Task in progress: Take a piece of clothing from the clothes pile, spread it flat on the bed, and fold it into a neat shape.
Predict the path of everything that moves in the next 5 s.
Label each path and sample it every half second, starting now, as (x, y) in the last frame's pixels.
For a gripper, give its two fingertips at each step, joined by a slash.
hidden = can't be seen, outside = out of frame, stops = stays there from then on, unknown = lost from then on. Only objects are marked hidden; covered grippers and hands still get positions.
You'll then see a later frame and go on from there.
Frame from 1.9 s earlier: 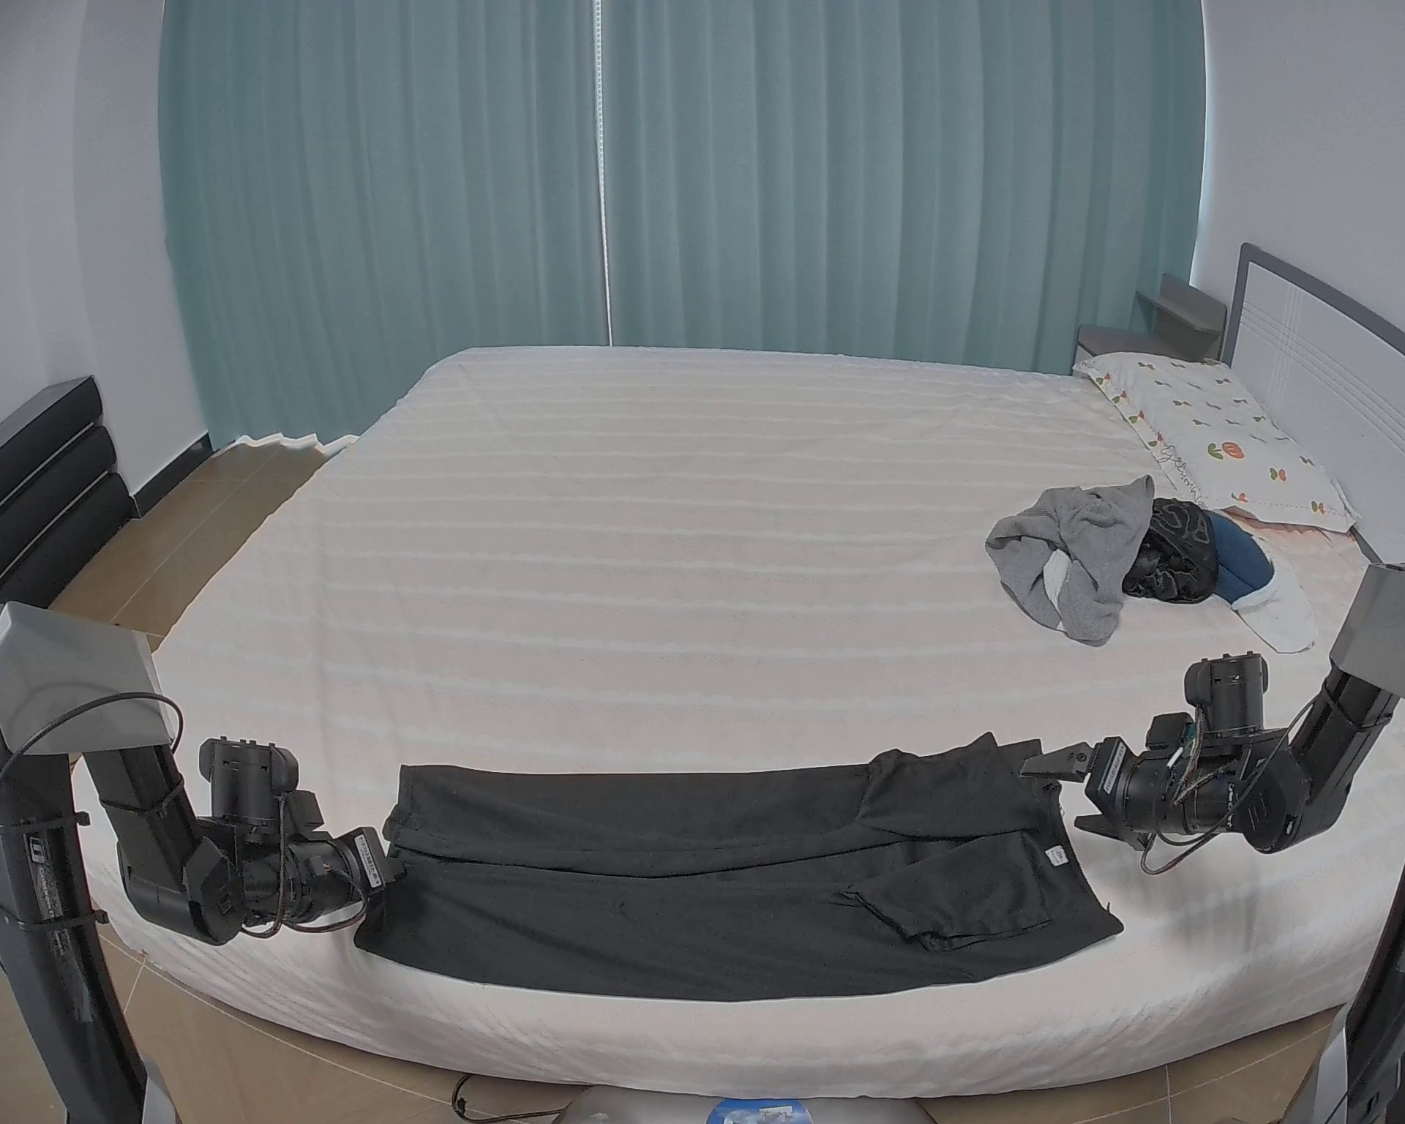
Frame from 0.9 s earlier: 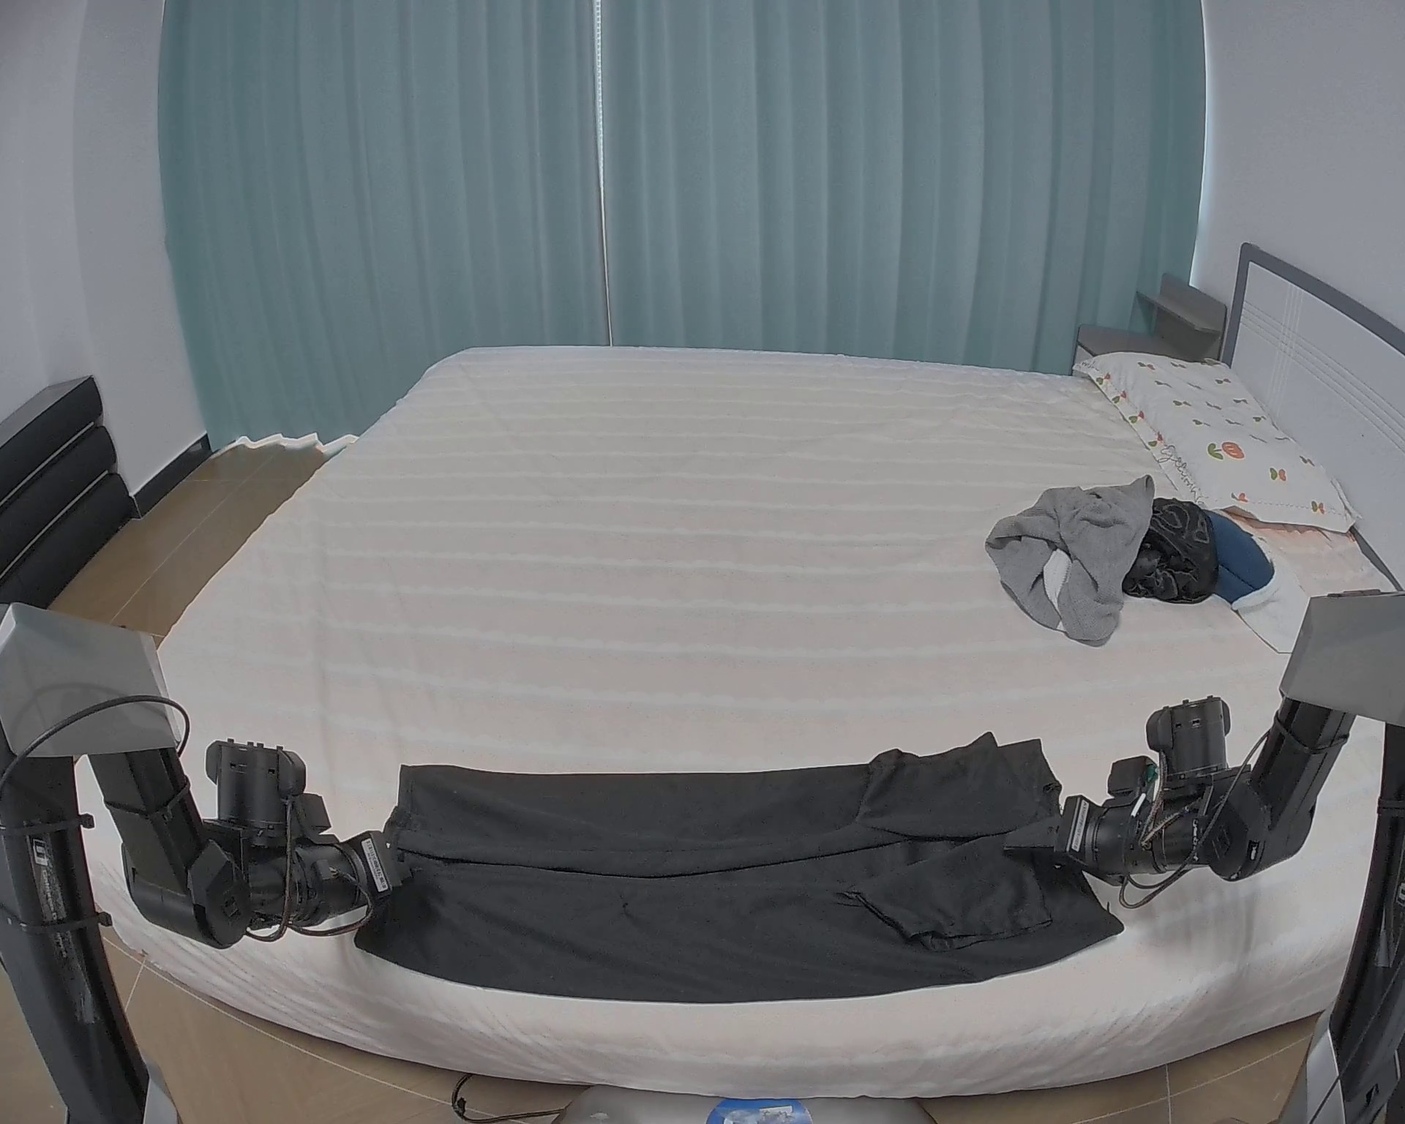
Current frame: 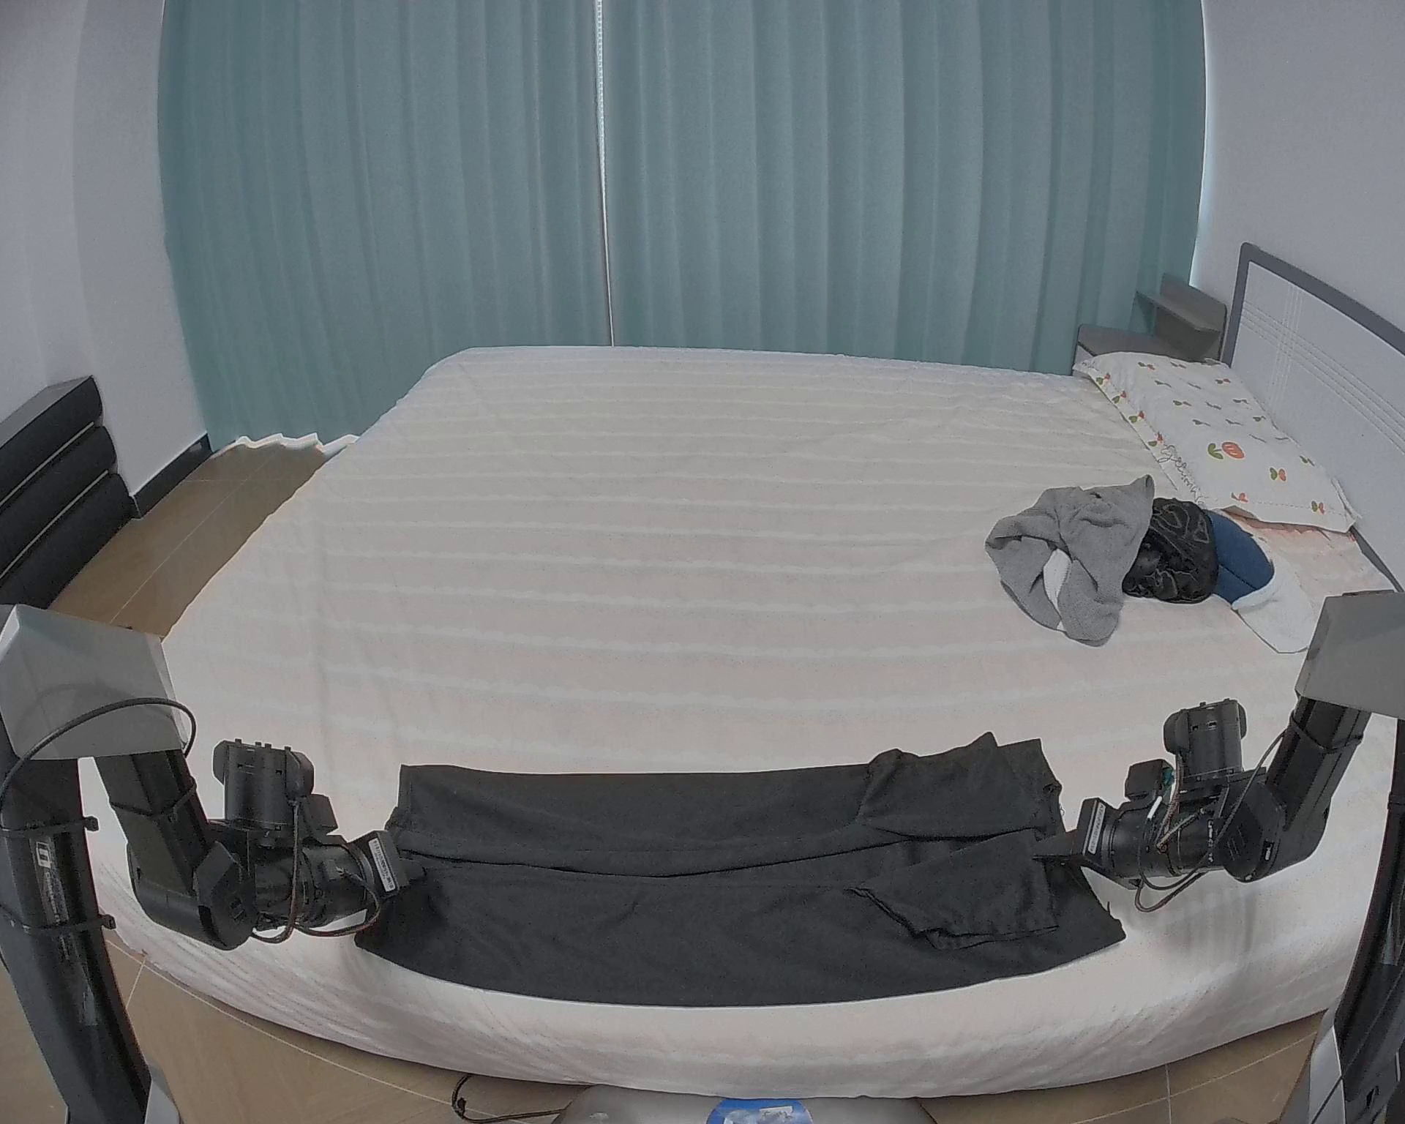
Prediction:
robot's left gripper: (403, 877)/(423, 869) (359, 856)/(423, 810) (397, 829)/(419, 812) (395, 795)/(398, 792) (392, 787)/(396, 784) (379, 708)/(382, 704) (375, 754)/(378, 751) (386, 833)/(391, 831) (353, 850)/(423, 810) (367, 793)/(430, 737) (407, 771)/(410, 768)
robot's right gripper: (1036, 839)/(1052, 847) (1023, 800)/(1077, 839) (1025, 780)/(1079, 822) (1005, 763)/(1059, 812) (1028, 785)/(1031, 788) (1039, 690)/(1042, 694) (1045, 755)/(1048, 758) (1041, 798)/(1044, 800) (1022, 771)/(1081, 815) (1027, 728)/(1079, 787) (1021, 721)/(1071, 780)

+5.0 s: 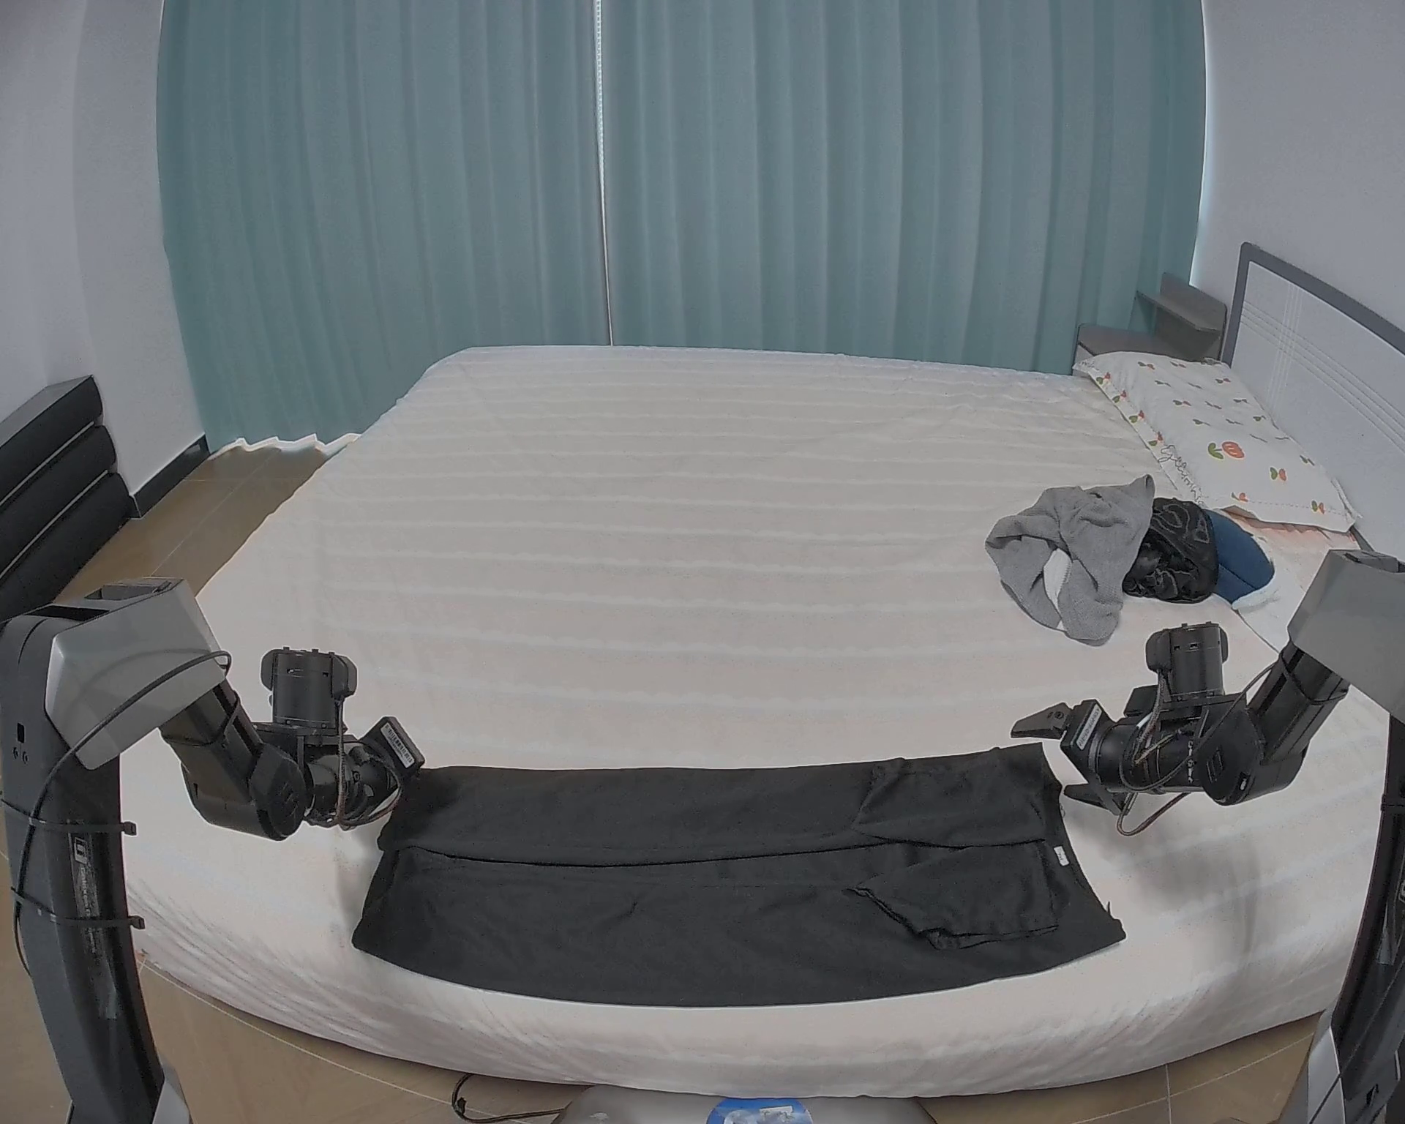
black long-sleeved shirt: (738, 878) (738, 878) (738, 878) (738, 859) (738, 844) (738, 843) (738, 843) (738, 843) (743, 812) (722, 808) (692, 809)
robot's left gripper: (407, 771)/(410, 768) (400, 770)/(403, 767) (370, 795)/(422, 730) (368, 805)/(424, 737) (384, 798)/(454, 758) (399, 816)/(463, 784) (426, 808)/(431, 805) (424, 799)/(429, 796) (434, 778)/(438, 774) (440, 752)/(444, 749) (486, 734)/(492, 730)

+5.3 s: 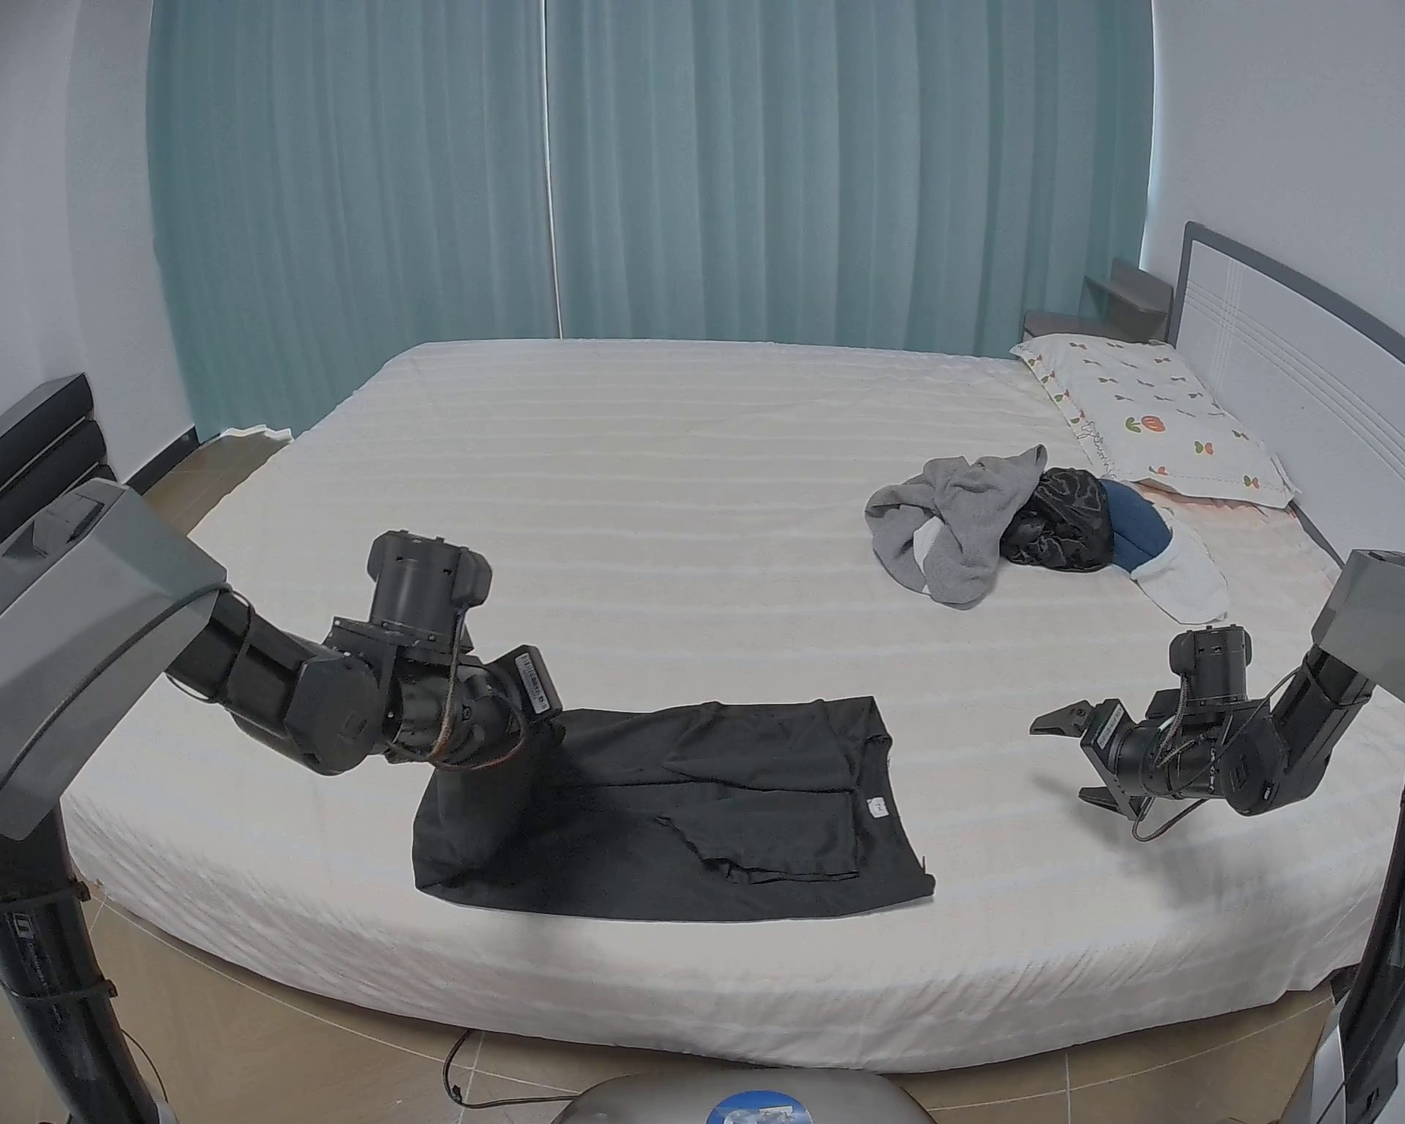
black long-sleeved shirt: (670, 810) (633, 819) (610, 830) (610, 832) (611, 828) (615, 809) (640, 797) (713, 797) (810, 796) (859, 801) (867, 806)
robot's left gripper: (549, 709)/(556, 706) (642, 692)/(649, 689) (660, 732)/(760, 691) (619, 747)/(718, 690) (544, 806)/(623, 734) (508, 805)/(569, 725) (478, 798)/(527, 712) (476, 812)/(523, 725) stops
robot's right gripper: (1039, 719)/(1085, 783) (1036, 722)/(1083, 785) (1032, 724)/(1080, 787) (1030, 727)/(1077, 790) (1028, 729)/(1076, 792) (1023, 732)/(1072, 794) (1017, 739)/(1067, 800) (989, 721)/(1047, 779) (893, 749)/(985, 776) (881, 779)/(982, 783) (951, 795)/(1046, 801)

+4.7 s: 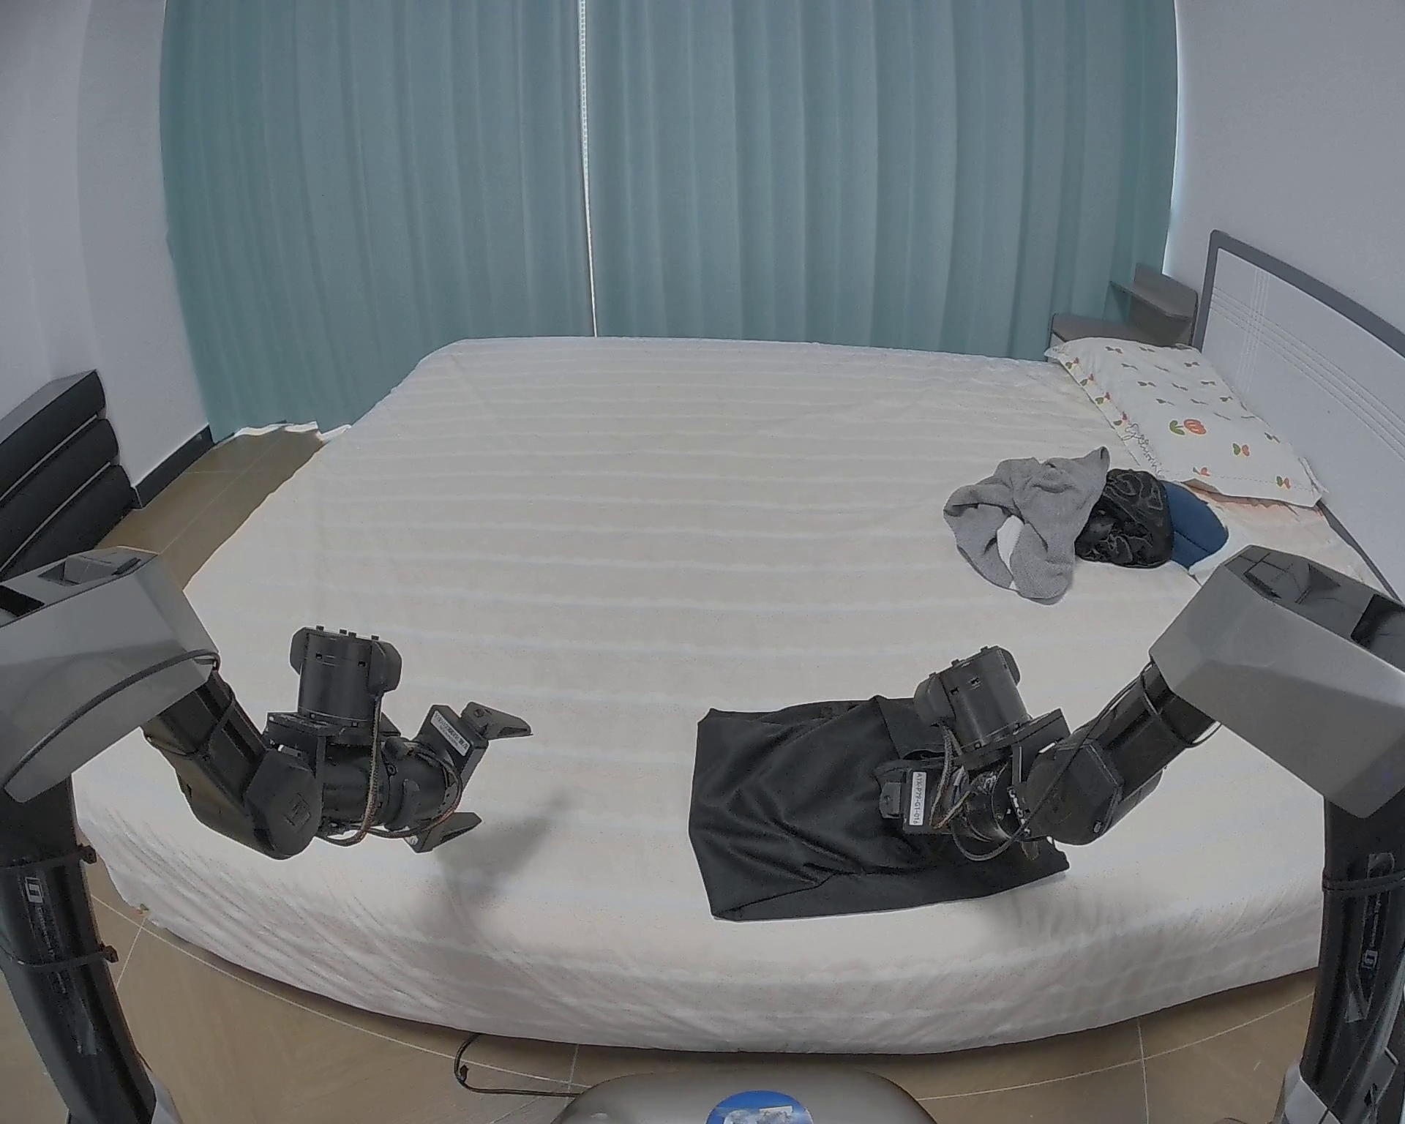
black long-sleeved shirt: (867, 806) (867, 806) (873, 806) (874, 806) (874, 806) (874, 809) (878, 835) (880, 853) (880, 854) (872, 855) (829, 861)
robot's left gripper: (477, 817)/(526, 732) (477, 817)/(525, 732) (477, 816)/(526, 731) (478, 815)/(527, 730) (479, 816)/(528, 732) (479, 816)/(528, 731) (479, 816)/(528, 731) (480, 817)/(528, 732) (480, 816)/(529, 732) (489, 817)/(539, 733) (502, 832)/(557, 749)
robot's right gripper: (896, 788)/(995, 791) (996, 808)/(1088, 815) (1032, 792)/(1113, 813) (1003, 770)/(1050, 791) (1041, 824)/(1045, 825) (1017, 788)/(1085, 819) (919, 737)/(987, 787) (881, 767)/(953, 812) (949, 690)/(1013, 741) (979, 682)/(1037, 736) (960, 691)/(1017, 745)

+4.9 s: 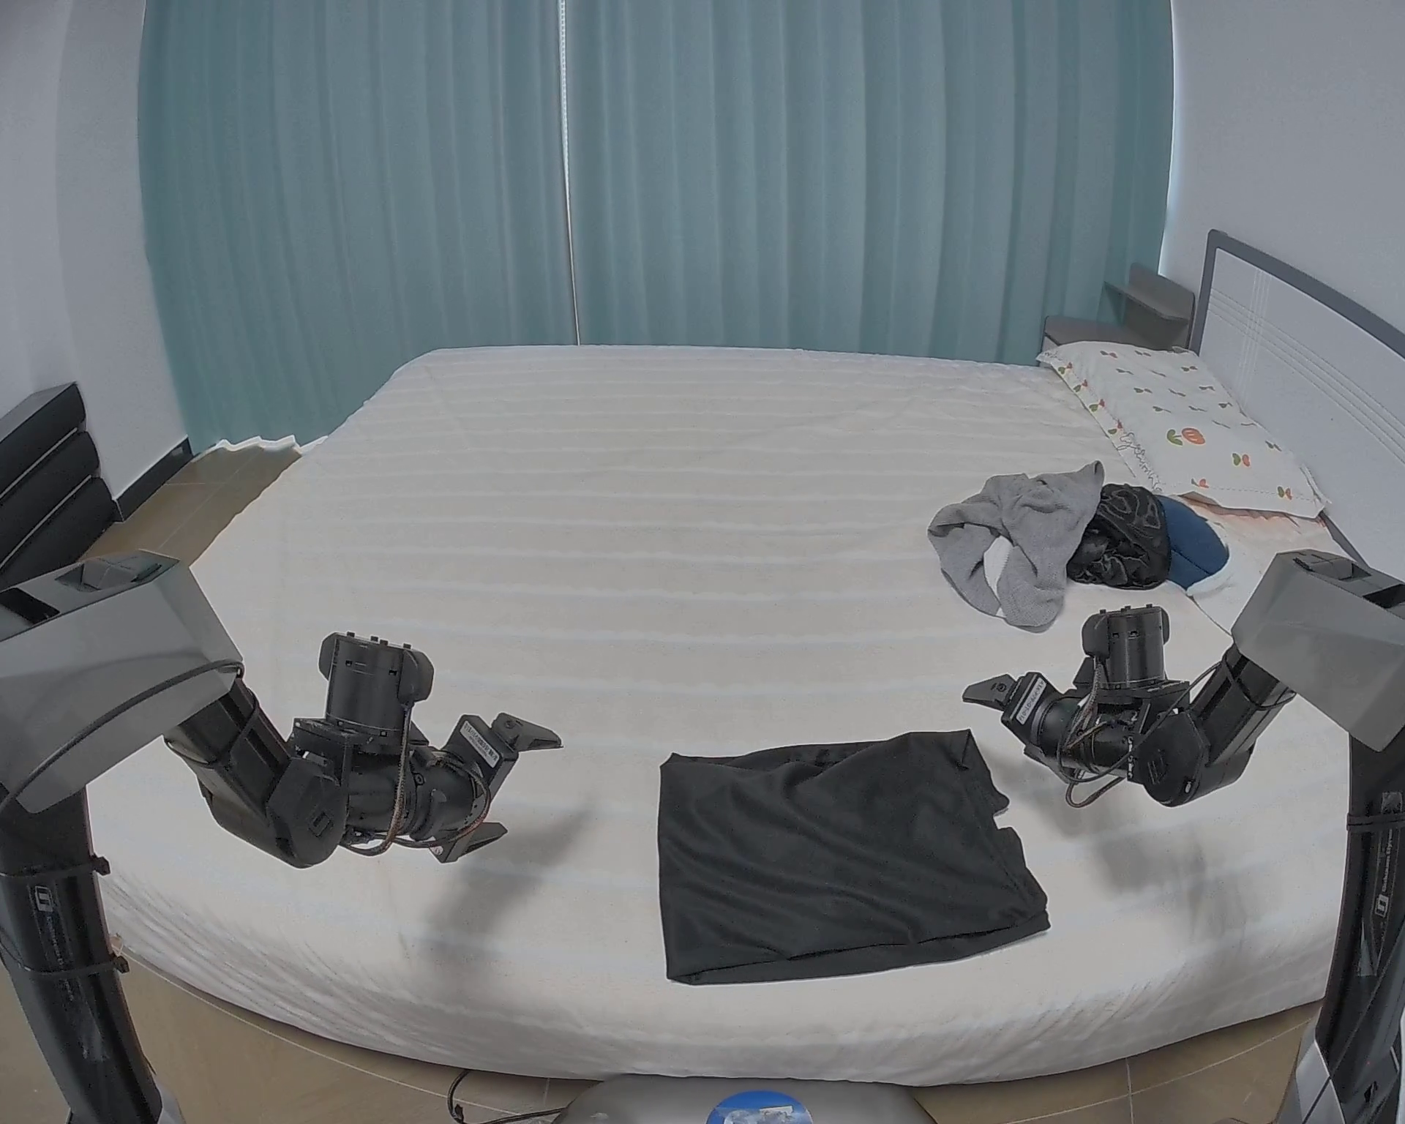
black long-sleeved shirt: (841, 858) (782, 869) (771, 873) (771, 874) (772, 870) (773, 870) (773, 872) stops
robot's left gripper: (502, 829)/(554, 746) (513, 814)/(579, 740) (526, 804)/(591, 735) (527, 809)/(593, 740) (532, 811)/(598, 743) (543, 811)/(611, 744) (541, 819)/(609, 752) (532, 830)/(600, 762) stops
robot's right gripper: (968, 687)/(1025, 741) (901, 705)/(962, 754) (832, 721)/(897, 762) (876, 737)/(895, 749) (932, 726)/(936, 729) (930, 721)/(949, 737) (917, 769)/(984, 810) (918, 859)/(992, 884) (949, 897)/(956, 898) (972, 902)/(977, 903) (975, 905)/(997, 906)

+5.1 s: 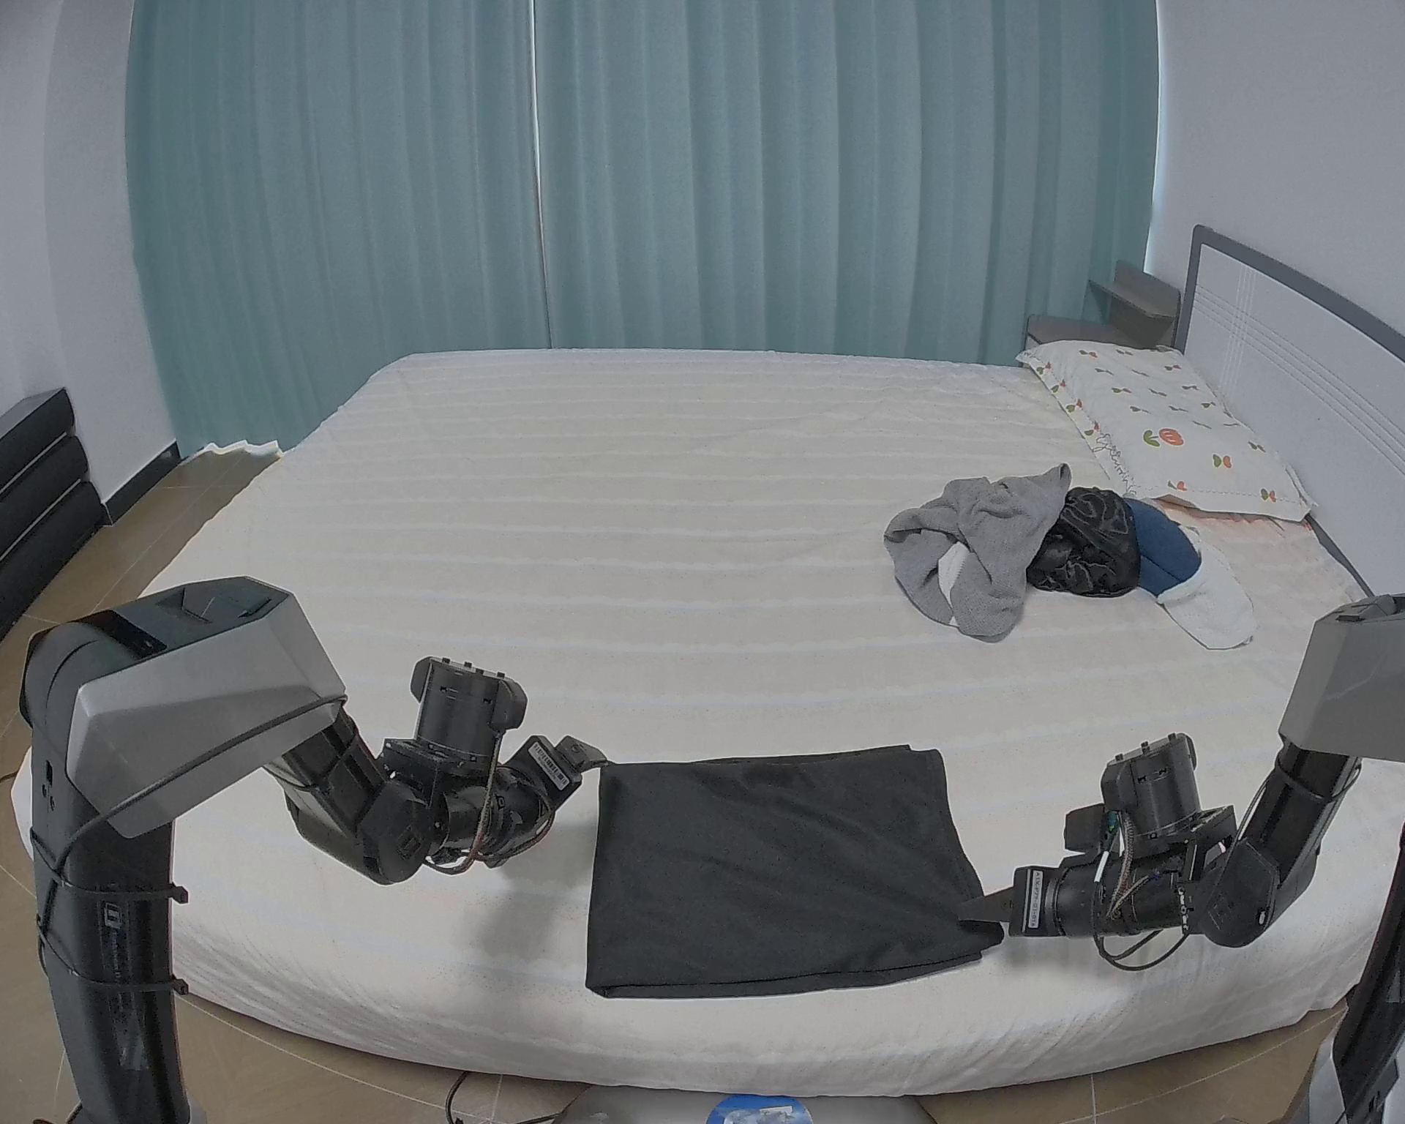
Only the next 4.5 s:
robot's left gripper: (532, 829)/(599, 761) (532, 829)/(599, 761) (532, 829)/(600, 761) (534, 827)/(602, 760) (549, 800)/(616, 732) (564, 791)/(639, 735) (607, 763)/(615, 756) (603, 754)/(607, 751) (601, 755)/(605, 752) (569, 782)/(638, 723)
robot's right gripper: (957, 893)/(1010, 898) (902, 717)/(962, 767) (896, 703)/(951, 756) (918, 735)/(921, 738) (940, 728)/(942, 731) (941, 730)/(944, 733) (941, 729)/(944, 732) (942, 724)/(944, 727) (941, 723)/(944, 726) (913, 708)/(967, 761)

